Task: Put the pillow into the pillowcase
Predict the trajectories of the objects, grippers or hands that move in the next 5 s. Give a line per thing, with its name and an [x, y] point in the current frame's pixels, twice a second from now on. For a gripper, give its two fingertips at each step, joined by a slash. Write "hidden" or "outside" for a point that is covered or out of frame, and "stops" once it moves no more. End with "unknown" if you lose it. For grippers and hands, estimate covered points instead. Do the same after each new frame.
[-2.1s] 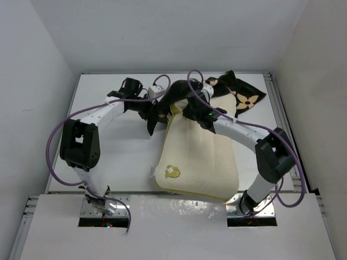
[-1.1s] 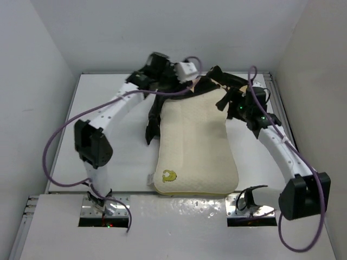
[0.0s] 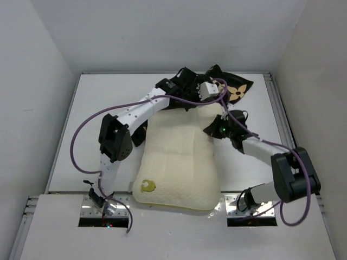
cream pillow with yellow trim: [181, 156] [178, 156] [178, 155] [178, 155] [178, 155] [182, 153] [180, 153] [177, 155] [175, 155] [173, 157] [170, 158]
robot's left gripper: [196, 107]/[196, 107] [200, 111]/[200, 111] [199, 101]/[204, 115] [203, 104]/[206, 110] [207, 102]/[208, 105] [207, 104]/[207, 104] [217, 98]/[217, 98] [212, 116]/[212, 116] [203, 122]/[203, 122] [192, 119]/[192, 119] [203, 108]/[203, 108]
robot's right gripper: [204, 131]/[204, 131] [211, 129]/[222, 135] [215, 129]/[215, 129] [213, 128]/[213, 128] [213, 128]/[213, 128] [217, 122]/[223, 126] [209, 116]/[209, 116] [206, 114]/[206, 114] [205, 117]/[205, 117] [218, 128]/[220, 129] [214, 113]/[217, 115]

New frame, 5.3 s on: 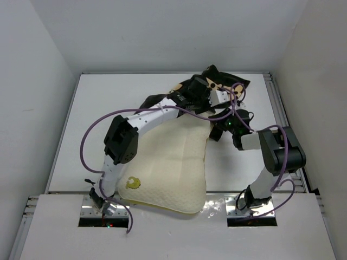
cream pillow with yellow trim: [169, 159] [167, 159] [165, 160] [165, 158] [163, 158] [163, 158] [163, 158] [163, 158] [167, 146] [174, 131] [169, 142]
black pillowcase with tan flowers: [196, 100] [195, 100] [194, 99] [193, 100] [190, 102] [187, 103] [187, 103] [187, 103] [183, 97] [176, 89] [172, 93]
robot's left gripper: [204, 102]/[205, 108] [209, 106]/[209, 106] [214, 110]/[214, 110] [202, 118]/[202, 118] [193, 117]/[193, 133] [116, 109]/[130, 119] [129, 136]/[130, 137] [131, 140]/[131, 140] [131, 139]/[131, 139] [139, 127]/[139, 127] [130, 142]/[132, 150]
robot's right gripper: [208, 118]/[210, 119] [207, 116]/[207, 116] [202, 109]/[202, 109] [200, 110]/[211, 114] [210, 132]/[215, 132] [209, 139]/[219, 144] [205, 150]/[205, 150] [193, 164]/[206, 164] [185, 160]/[187, 161] [192, 105]/[192, 105] [191, 133]/[191, 133]

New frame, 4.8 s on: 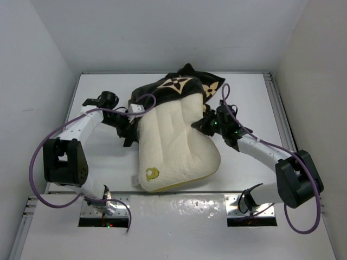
cream pillow with yellow trim: [175, 138] [161, 147] [159, 149] [158, 149] [159, 149] [168, 148] [171, 149] [169, 150] [177, 150] stops
black pillowcase with tan flowers: [176, 91] [167, 96] [170, 97] [170, 97] [169, 99] [169, 102] [169, 102] [169, 102] [172, 104] stops
robot's left gripper: [137, 138]/[137, 138] [134, 94]/[141, 110] [183, 104]/[186, 114] [184, 105]/[184, 105] [187, 105]/[187, 105] [191, 112]/[191, 112] [189, 114]/[189, 114] [194, 112]/[194, 112] [189, 130]/[189, 130] [184, 120]/[186, 131] [168, 103]/[177, 118]
robot's right gripper: [193, 125]/[193, 125] [183, 143]/[183, 143] [181, 146]/[181, 146] [180, 147]/[180, 147] [178, 137]/[178, 137] [189, 137]/[189, 137] [190, 135]/[190, 135] [181, 145]/[181, 145] [200, 134]/[200, 134] [202, 132]/[216, 138] [222, 138]/[239, 144]

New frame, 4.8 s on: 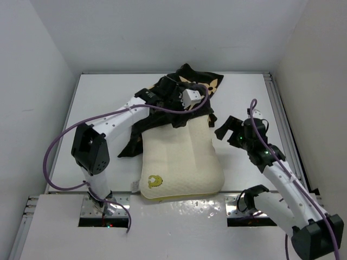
robot's left gripper: [180, 113]/[185, 125] [150, 99]/[162, 113] [122, 114]/[137, 125] [115, 117]/[131, 126] [114, 118]/[130, 128] [115, 123]/[130, 132] [112, 125]/[128, 134] [116, 128]/[124, 133] [122, 123]/[133, 133] [126, 136]/[129, 141] [128, 147]/[136, 156]
robot's right gripper: [216, 131]/[232, 138] [226, 146]/[241, 152] [229, 159]/[246, 166] [236, 166]/[253, 173] [239, 167]/[256, 175] [239, 167]/[256, 175] [240, 167]/[256, 175] [243, 171]/[248, 173] [216, 142]/[234, 144] [215, 123]/[219, 125] [210, 121]/[213, 123]

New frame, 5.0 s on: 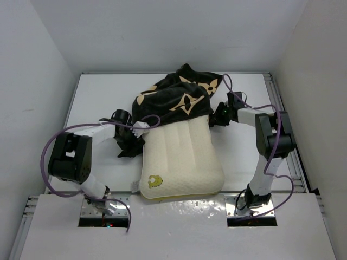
cream pillow with yellow trim: [179, 149] [177, 156] [177, 129] [176, 143] [176, 145] [176, 145] [176, 145] [177, 144] [175, 136] [170, 123] [176, 128]
black pillowcase with tan flowers: [172, 103] [180, 101] [180, 83] [184, 96] [184, 98] [184, 98] [184, 98] [184, 98] [187, 95] [194, 92] [199, 96]
robot's left gripper: [128, 147]/[136, 156] [140, 140]/[140, 140] [145, 111]/[145, 111] [134, 137]/[138, 141] [149, 87]/[149, 87] [197, 113]/[197, 113] [193, 139]/[181, 155] [189, 147]/[184, 156] [185, 137]/[185, 137] [172, 124]/[172, 124] [179, 126]/[179, 127]
robot's right gripper: [210, 121]/[213, 123] [209, 124]/[209, 124] [216, 95]/[216, 95] [214, 133]/[220, 138] [227, 128]/[227, 128] [229, 111]/[229, 111] [228, 123]/[233, 124] [219, 121]/[223, 122] [214, 113]/[214, 113] [206, 132]/[206, 132] [200, 140]/[210, 136]

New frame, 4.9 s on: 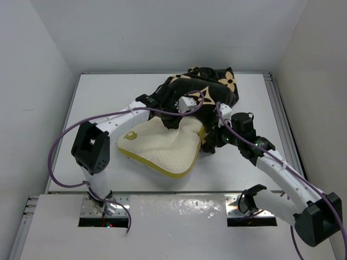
cream pillow with yellow trim: [175, 128] [181, 131] [182, 131] [182, 131] [177, 129] [174, 122] [175, 117] [178, 122] [175, 122] [175, 122] [174, 127]
black pillowcase with tan flowers: [200, 96] [197, 97] [195, 97] [195, 97] [195, 95] [188, 90] [175, 86] [172, 89] [170, 89] [171, 90] [169, 92]
robot's left gripper: [178, 127]/[178, 127] [177, 116]/[184, 130] [125, 100]/[136, 107] [132, 108]/[142, 114] [143, 118]/[143, 118] [142, 122]/[143, 122] [138, 134]/[139, 134] [141, 138]/[141, 138] [134, 135]/[134, 135] [132, 135]/[133, 135] [137, 141]/[137, 141]
robot's right gripper: [204, 138]/[207, 137] [219, 134]/[220, 134] [218, 143]/[222, 145] [214, 146]/[225, 151] [195, 154]/[208, 158] [194, 131]/[194, 131] [203, 120]/[203, 120] [201, 117]/[209, 123] [218, 112]/[222, 115] [210, 120]/[218, 124] [202, 129]/[202, 129]

